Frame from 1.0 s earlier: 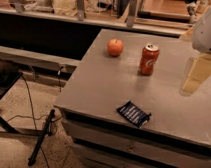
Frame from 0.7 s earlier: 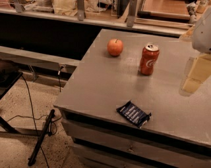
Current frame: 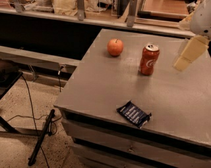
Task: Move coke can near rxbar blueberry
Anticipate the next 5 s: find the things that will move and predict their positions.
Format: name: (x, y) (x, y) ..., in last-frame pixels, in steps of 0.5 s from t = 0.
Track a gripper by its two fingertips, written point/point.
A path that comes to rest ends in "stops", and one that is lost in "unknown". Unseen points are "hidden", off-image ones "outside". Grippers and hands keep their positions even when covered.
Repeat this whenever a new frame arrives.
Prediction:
red coke can: (149, 60) (149, 60) (149, 60) (149, 60) (149, 60) (149, 60) (149, 60) (149, 60) (149, 60) (149, 57) (150, 54)
robot gripper with yellow fingers: (176, 71)/(178, 26) (165, 62)/(171, 21) (164, 63)/(171, 22) (162, 60)/(172, 28) (157, 57)/(170, 31) (152, 57)/(166, 33) (148, 60)/(162, 34) (144, 62)/(157, 36) (143, 58)/(149, 43) (144, 53)/(150, 39) (145, 48)/(150, 35)

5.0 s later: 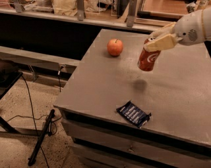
red coke can: (150, 54) (150, 54) (150, 55) (153, 64) (156, 70) (152, 74) (147, 79) (147, 83) (146, 87) (148, 88) (148, 85)
robot gripper with yellow fingers: (145, 48)/(150, 35) (144, 47)/(149, 33) (144, 49)/(149, 34) (148, 60)/(153, 42) (152, 67)/(156, 47) (148, 72)/(151, 52) (143, 79)/(146, 57) (142, 83)/(145, 62) (141, 88)/(143, 67) (143, 88)/(144, 68) (143, 86)/(146, 66)

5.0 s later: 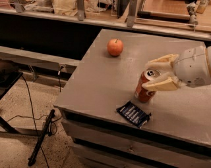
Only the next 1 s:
robot gripper with yellow fingers: (143, 86)/(146, 66) (155, 97)/(161, 58) (180, 103)/(187, 55)

